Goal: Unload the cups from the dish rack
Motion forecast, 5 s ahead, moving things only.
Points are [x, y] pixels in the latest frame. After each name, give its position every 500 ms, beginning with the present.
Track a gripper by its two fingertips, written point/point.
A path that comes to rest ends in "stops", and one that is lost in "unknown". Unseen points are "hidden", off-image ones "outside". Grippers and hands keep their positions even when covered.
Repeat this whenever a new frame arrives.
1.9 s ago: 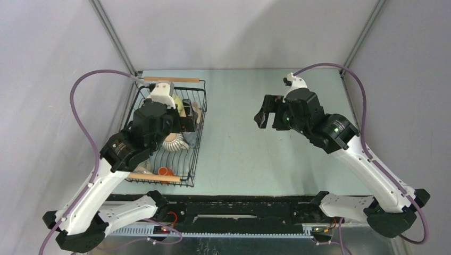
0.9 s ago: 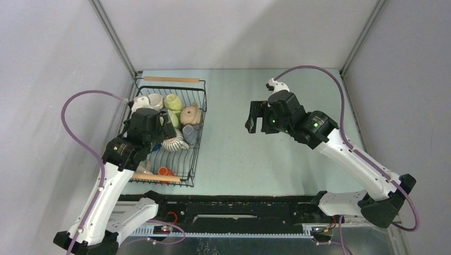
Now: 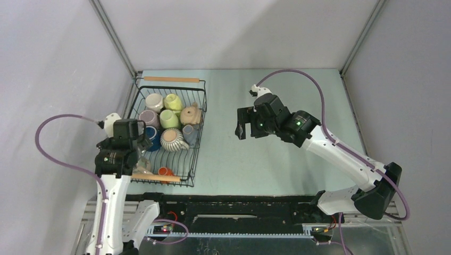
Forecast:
cream floral mug: [141, 164] [141, 164] [141, 163] [142, 163] [143, 163] [143, 163] [143, 161] [146, 157] [149, 150] [154, 143] [166, 132]
robot's left gripper: [120, 156]/[141, 142] [114, 168]/[130, 150] [121, 165]/[133, 145] [129, 169]/[140, 150] [131, 169]/[143, 150] [133, 168]/[145, 153] [132, 164]/[147, 150] [135, 160]/[152, 148] [138, 154]/[156, 143] [142, 144]/[161, 134] [151, 132]/[170, 123]
robot's right gripper: [237, 132]/[257, 128] [233, 136]/[252, 131] [234, 137]/[252, 132] [233, 138]/[251, 133] [231, 138]/[249, 133] [230, 138]/[247, 132] [229, 139]/[246, 134] [226, 138]/[243, 133] [219, 134]/[236, 130] [212, 129]/[227, 126] [206, 120]/[218, 120]

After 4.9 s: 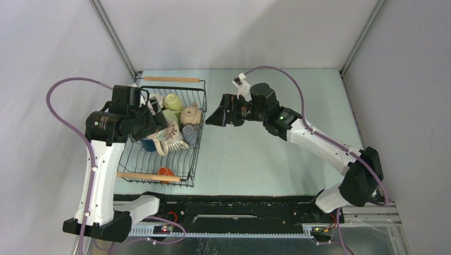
cream floral mug: [164, 133] [180, 122] [196, 117] [203, 115] [215, 109] [225, 106] [231, 108] [240, 113] [263, 110] [288, 102] [299, 100]
robot's left gripper: [149, 134]/[168, 124] [166, 123]/[185, 115] [183, 117]/[201, 109] [189, 113]/[207, 105] [202, 108]/[217, 99] [215, 105]/[226, 95] [216, 108]/[226, 99] [206, 103]/[215, 96] [196, 115]/[212, 115] [188, 127]/[207, 131] [185, 126]/[205, 130]
robot's right gripper: [207, 121]/[219, 120] [207, 117]/[214, 119] [210, 109]/[213, 113] [216, 108]/[213, 112] [223, 106]/[219, 108] [230, 104]/[229, 104] [231, 110]/[230, 110] [237, 118]/[237, 117] [263, 102]/[265, 103] [282, 96]/[285, 97] [291, 95]/[293, 96]

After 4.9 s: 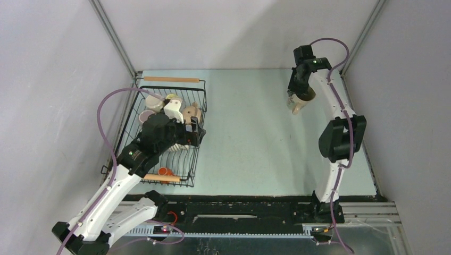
robot's left gripper: [185, 126]/[205, 130] [184, 125]/[204, 130] [185, 126]/[205, 130] [185, 126]/[205, 130] [187, 127]/[206, 131] [184, 124]/[205, 127] [166, 136]/[188, 133] [153, 152]/[173, 141] [153, 170]/[171, 159] [156, 174]/[174, 163] [162, 174]/[173, 167]
robot's right gripper: [291, 95]/[294, 96] [289, 99]/[291, 100] [289, 104]/[291, 105] [287, 105]/[291, 105] [283, 100]/[297, 102] [283, 87]/[303, 91] [264, 105]/[284, 106] [253, 114]/[273, 114] [250, 119]/[270, 119] [250, 121]/[270, 122] [248, 122]/[268, 123]

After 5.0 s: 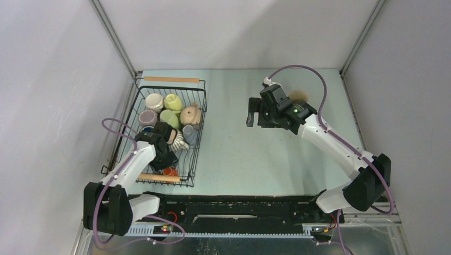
small orange cup: [170, 174] [170, 174] [171, 174] [171, 174] [174, 175] [174, 174] [176, 172] [176, 167] [175, 164] [174, 159] [171, 147]
robot's left gripper: [163, 174]/[173, 167] [162, 174]/[175, 166] [161, 175]/[178, 163] [164, 176]/[178, 167] [165, 178]/[182, 169] [166, 179]/[184, 171] [169, 178]/[182, 174] [170, 168]/[182, 165] [170, 166]/[182, 163] [168, 160]/[181, 158] [164, 148]/[177, 147]
robot's right gripper: [248, 122]/[268, 123] [247, 123]/[267, 123] [245, 126]/[265, 126] [246, 128]/[266, 128] [246, 126]/[266, 126] [244, 125]/[264, 125] [244, 125]/[264, 125] [244, 125]/[263, 125] [243, 127]/[262, 127] [242, 127]/[261, 127] [235, 128]/[253, 128]

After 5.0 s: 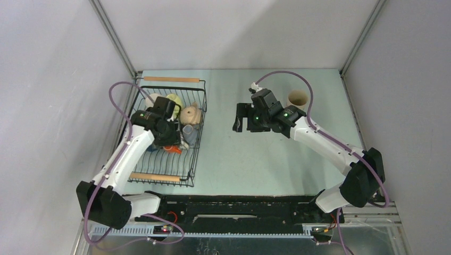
small orange cup: [171, 147] [177, 142] [183, 136] [189, 132] [194, 130] [197, 130] [199, 129] [201, 129] [206, 127] [214, 122] [234, 117]
robot's left gripper: [164, 148]/[177, 146] [165, 137]/[179, 135] [173, 135]/[186, 133] [180, 133]/[193, 132] [185, 132]/[198, 131] [188, 130]/[200, 130] [191, 130]/[203, 130] [193, 131]/[205, 131] [192, 128]/[210, 127] [190, 126]/[209, 126] [183, 122]/[203, 123]
robot's right gripper: [234, 128]/[253, 128] [217, 121]/[231, 121] [205, 116]/[212, 119] [198, 116]/[202, 121] [195, 118]/[198, 123] [195, 120]/[196, 124] [197, 120]/[197, 120] [198, 120]/[198, 120] [200, 119]/[200, 119] [207, 116]/[207, 116] [236, 107]/[236, 107]

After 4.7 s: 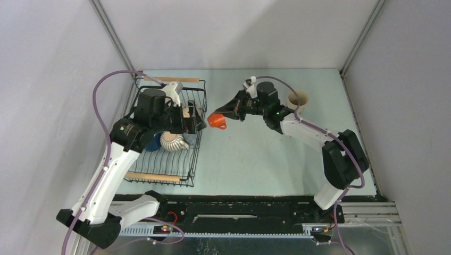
small orange cup: [217, 120] [249, 114] [271, 109] [271, 108] [272, 111] stops
robot's left gripper: [186, 124]/[205, 124] [185, 127]/[205, 128] [187, 133]/[205, 134] [186, 139]/[204, 140] [185, 142]/[202, 144] [184, 142]/[202, 144] [185, 143]/[203, 144] [184, 143]/[202, 145] [171, 136]/[191, 133] [156, 140]/[176, 129] [147, 147]/[162, 133]
robot's right gripper: [217, 111]/[217, 111] [255, 105]/[255, 105] [268, 106]/[268, 106] [267, 103]/[267, 103] [268, 107]/[268, 107] [267, 107]/[267, 107] [266, 109]/[268, 109] [265, 110]/[270, 110] [256, 101]/[276, 102] [257, 114]/[277, 114] [257, 116]/[276, 116]

